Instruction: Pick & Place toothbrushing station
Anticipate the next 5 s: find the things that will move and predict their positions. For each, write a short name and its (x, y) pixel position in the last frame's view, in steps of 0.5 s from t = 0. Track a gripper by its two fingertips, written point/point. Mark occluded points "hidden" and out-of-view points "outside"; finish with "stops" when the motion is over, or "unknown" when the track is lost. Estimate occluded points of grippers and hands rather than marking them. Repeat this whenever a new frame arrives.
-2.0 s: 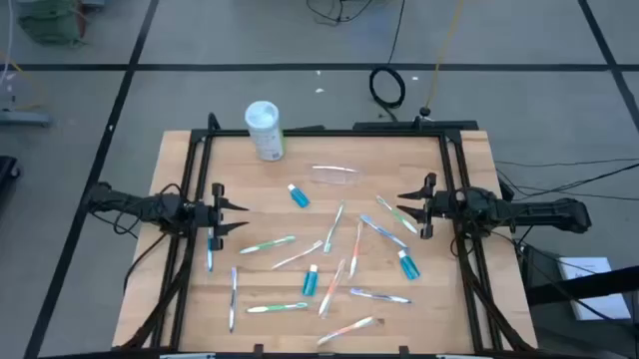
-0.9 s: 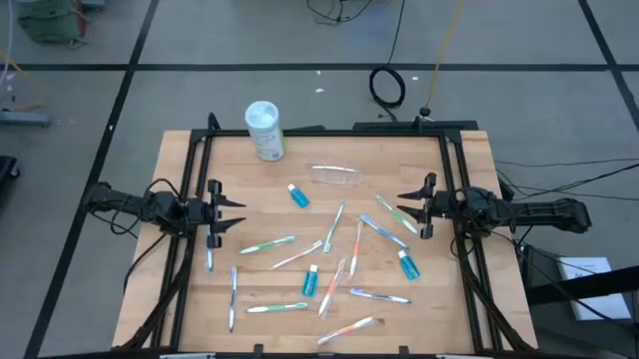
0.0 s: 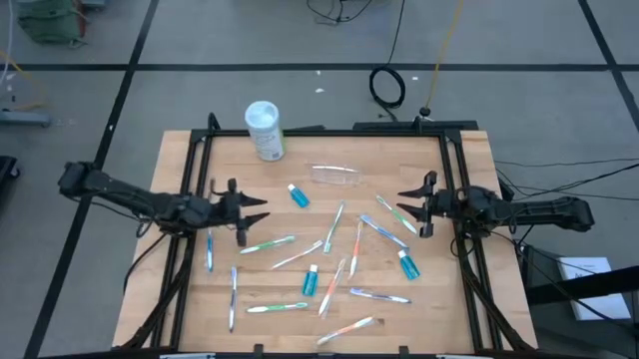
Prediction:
green toothbrush: (268, 244) (268, 244) (268, 244) (269, 245) (270, 245) (271, 245) (273, 246) (273, 246) (275, 246) (280, 242) (289, 224)
robot's left gripper: (269, 204)/(271, 215) (278, 230)/(280, 239) (278, 232)/(279, 242) (281, 232)/(282, 241) (285, 234)/(286, 243) (299, 225)/(301, 235) (287, 234)/(289, 243) (291, 236)/(292, 245) (289, 241)/(290, 251) (289, 240)/(290, 245) (307, 221)/(307, 222)

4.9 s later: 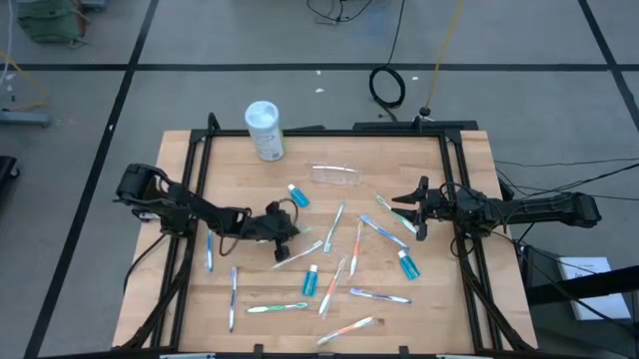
green toothbrush: (286, 234) (304, 184) (324, 150) (331, 140) (330, 140) (326, 143) (320, 148) (316, 151) stops
robot's left gripper: (301, 230)/(302, 231) (314, 167)/(314, 168) (338, 140)/(338, 140) (336, 130)/(337, 131) (338, 130)/(339, 132) (338, 135)/(339, 136) (321, 141)/(323, 142) (313, 148)/(314, 150) (303, 154)/(311, 161) (297, 181)/(299, 190) (293, 183)/(291, 192)

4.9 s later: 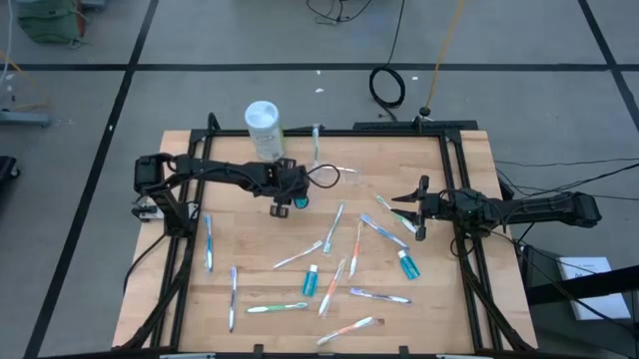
small blue mouthwash bottle: (298, 195) (299, 196) (308, 190) (313, 193) (337, 178) hidden hidden hidden hidden (331, 171) (331, 171)
robot's left gripper: (292, 184)/(290, 193) (293, 185)/(290, 193) (296, 189)/(293, 197) (302, 188)/(301, 193) (329, 168)/(326, 170) (324, 150)/(320, 151) (327, 154)/(323, 155) (332, 156)/(323, 158) (339, 155)/(331, 160) (322, 136)/(324, 146) (283, 152)/(287, 163)
robot's right gripper: (391, 210)/(392, 201) (391, 210)/(392, 201) (391, 210)/(392, 202) (391, 210)/(392, 202) (391, 210)/(392, 202) (391, 210)/(392, 202) (391, 211)/(391, 202) (390, 211)/(391, 202) (390, 211)/(391, 202) (391, 208)/(392, 199) (398, 199)/(399, 190)

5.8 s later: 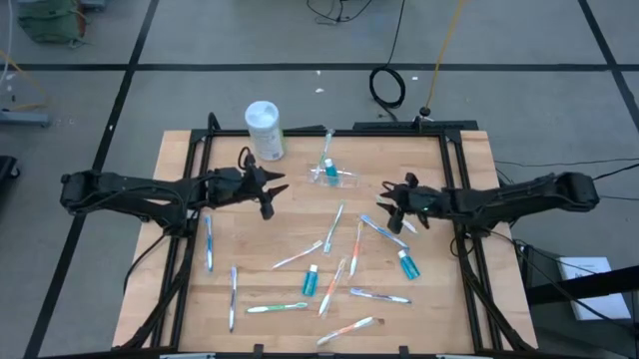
green toothbrush: (396, 214) (396, 214) (394, 213) (380, 202) (355, 175) (344, 155) (347, 155) (351, 155) (343, 157) stops
robot's left gripper: (286, 176)/(289, 186) (287, 175)/(290, 185) (287, 173)/(291, 184) (288, 172)/(291, 183) (289, 168)/(292, 179) (289, 168)/(292, 179) (289, 168)/(292, 179) (289, 168)/(292, 179) (289, 169)/(292, 179) (288, 172)/(291, 182) (280, 191)/(284, 199)
robot's right gripper: (377, 203)/(380, 195) (380, 205)/(385, 196) (376, 203)/(379, 198) (355, 184)/(355, 183) (347, 156)/(348, 155) (340, 136)/(341, 135) (337, 143)/(339, 141) (347, 143)/(351, 141) (347, 147)/(356, 142) (347, 155)/(356, 148) (356, 177)/(363, 168)

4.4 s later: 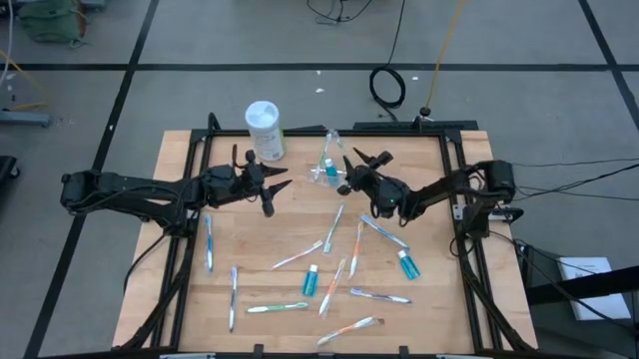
purple toothbrush: (233, 298) (233, 298) (233, 298) (233, 298) (222, 306) stops
robot's left gripper: (288, 170)/(292, 181) (282, 186)/(286, 194) (263, 213)/(269, 218) (257, 250)/(263, 255) (224, 282)/(232, 286) (210, 253)/(218, 258) (213, 234)/(223, 235) (207, 234)/(216, 236) (192, 252)/(202, 253) (198, 259)/(208, 258) (193, 256)/(203, 255)
robot's right gripper: (345, 155)/(354, 148) (354, 172)/(361, 163) (359, 190)/(366, 180) (359, 189)/(366, 181) (355, 196)/(361, 187) (355, 196)/(361, 187) (354, 196)/(360, 187) (350, 203)/(355, 192) stops

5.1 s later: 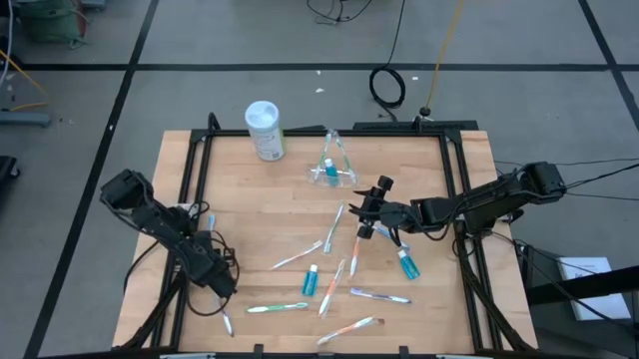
blue toothbrush: (207, 242) (207, 242) (213, 235) (268, 215) (329, 215) (337, 213) (337, 212) (337, 212) (338, 212) (338, 212) (336, 204)
purple toothbrush: (222, 306) (222, 306) (224, 307) (234, 312) stops
robot's left gripper: (193, 256)/(204, 255) (199, 257)/(209, 256) (215, 250)/(218, 250) (263, 226)/(264, 227) (314, 226)/(315, 227) (323, 223)/(323, 225) (323, 217)/(324, 222) (326, 217)/(327, 223) (335, 210)/(335, 216) (335, 199)/(336, 205) (336, 205)/(336, 210)
robot's right gripper: (349, 202)/(354, 191) (349, 202)/(353, 191) (349, 202)/(353, 191) (340, 213)/(343, 202) (335, 217)/(336, 206) (341, 215)/(341, 204) (341, 209)/(341, 208) (339, 213)/(339, 212) (339, 208)/(339, 207) (338, 211)/(339, 210) (340, 198)/(340, 197)

